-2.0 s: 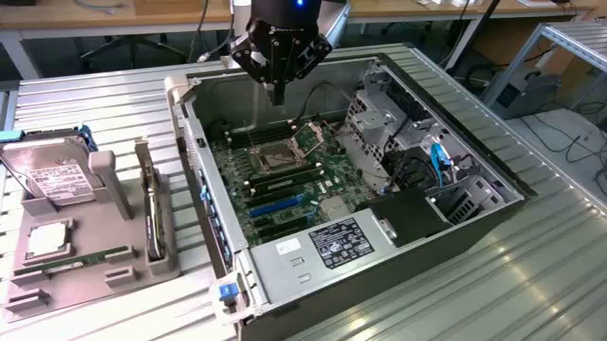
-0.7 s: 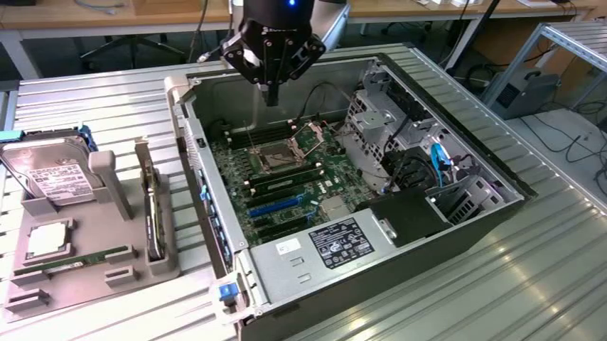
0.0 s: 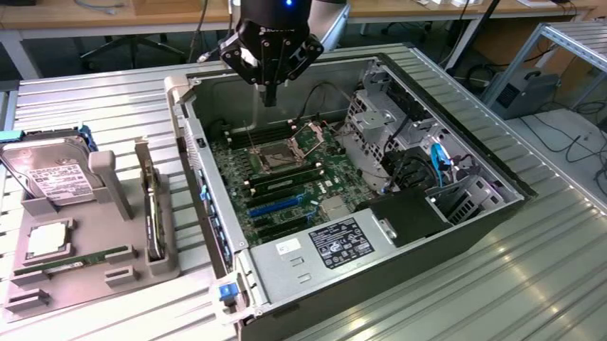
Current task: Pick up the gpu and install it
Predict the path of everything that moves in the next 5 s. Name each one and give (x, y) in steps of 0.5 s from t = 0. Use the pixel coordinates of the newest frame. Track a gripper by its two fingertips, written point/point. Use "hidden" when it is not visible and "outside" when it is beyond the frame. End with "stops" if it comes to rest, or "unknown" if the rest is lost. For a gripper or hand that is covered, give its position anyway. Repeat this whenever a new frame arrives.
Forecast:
gripper: (269, 103)/(268, 103) (268, 104)/(268, 104) (267, 104)/(266, 104) (263, 105)/(262, 105) (261, 105)/(261, 105) (261, 105)/(260, 105) (259, 105)/(259, 105) (258, 106)/(258, 106) (256, 106)/(256, 106) (254, 107)/(253, 107) (251, 107)/(251, 107)

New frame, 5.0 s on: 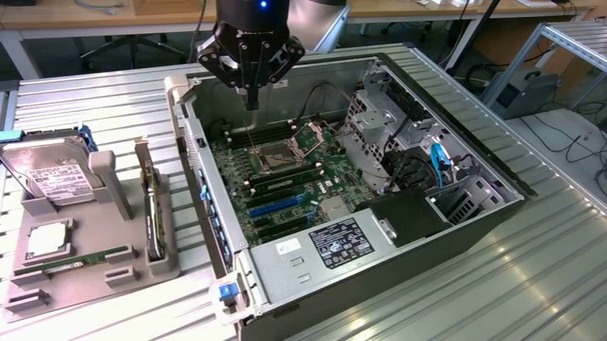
gripper: (251, 107)/(251, 107) (248, 108)/(248, 108) (245, 108)/(245, 108) (242, 109)/(242, 109) (239, 109)/(239, 109) (237, 110)/(236, 110) (234, 110)/(234, 110) (232, 111)/(231, 111) (229, 111)/(228, 111) stops

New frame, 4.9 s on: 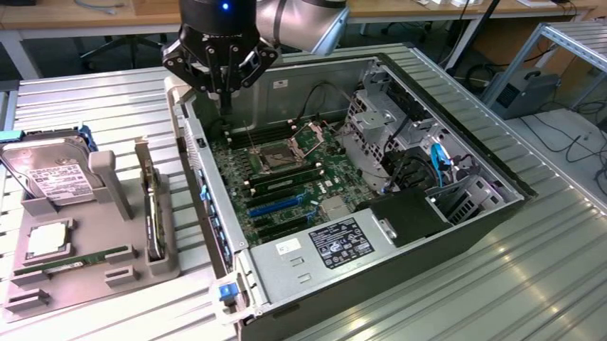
gripper: (225, 112)/(225, 112) (222, 113)/(222, 113) (220, 113)/(219, 113) (216, 114)/(216, 114) (213, 114)/(213, 114) (209, 115)/(209, 115) (206, 116)/(206, 116) (203, 116)/(202, 116) (199, 117)/(199, 117) (196, 117)/(195, 117) (192, 118)/(192, 118)

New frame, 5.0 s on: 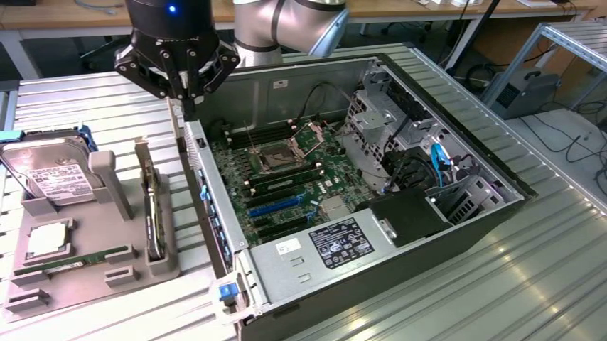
gripper: (192, 118)/(192, 118) (189, 119)/(189, 119) (187, 119)/(186, 119) (183, 120)/(183, 120) (181, 120)/(180, 120) (178, 121)/(177, 121) (175, 121)/(174, 121) (170, 122)/(170, 122) (167, 122)/(167, 123) (165, 123)/(164, 123) (162, 123)/(161, 123)

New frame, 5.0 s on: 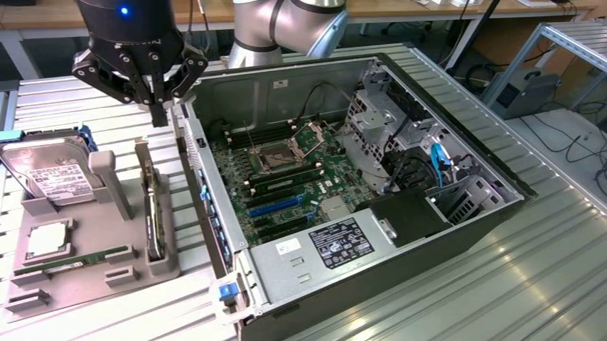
gripper: (162, 123)/(161, 123) (158, 124)/(158, 124) (155, 125)/(154, 125) (151, 125)/(151, 125) (148, 126)/(148, 126) (146, 126)/(145, 127) (142, 127)/(141, 127) (141, 127)/(141, 127) (142, 130)/(141, 130) (143, 134)/(142, 134) (143, 136)/(143, 136)

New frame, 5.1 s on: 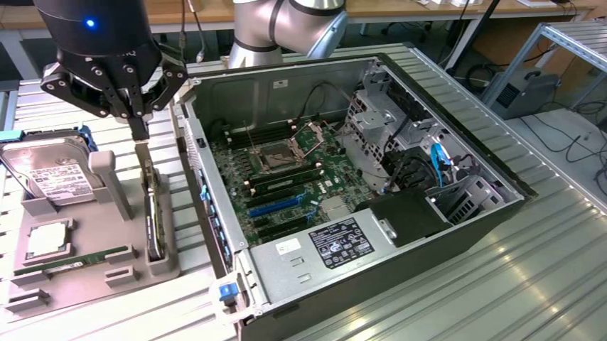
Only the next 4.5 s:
gripper: (143, 137)/(143, 137) (144, 139)/(143, 139) (144, 142)/(144, 142) (145, 144)/(144, 144) (145, 146)/(145, 146) (146, 149)/(145, 149) (146, 152)/(146, 152) (147, 155)/(147, 155) (148, 161)/(148, 161) (149, 165)/(148, 165)

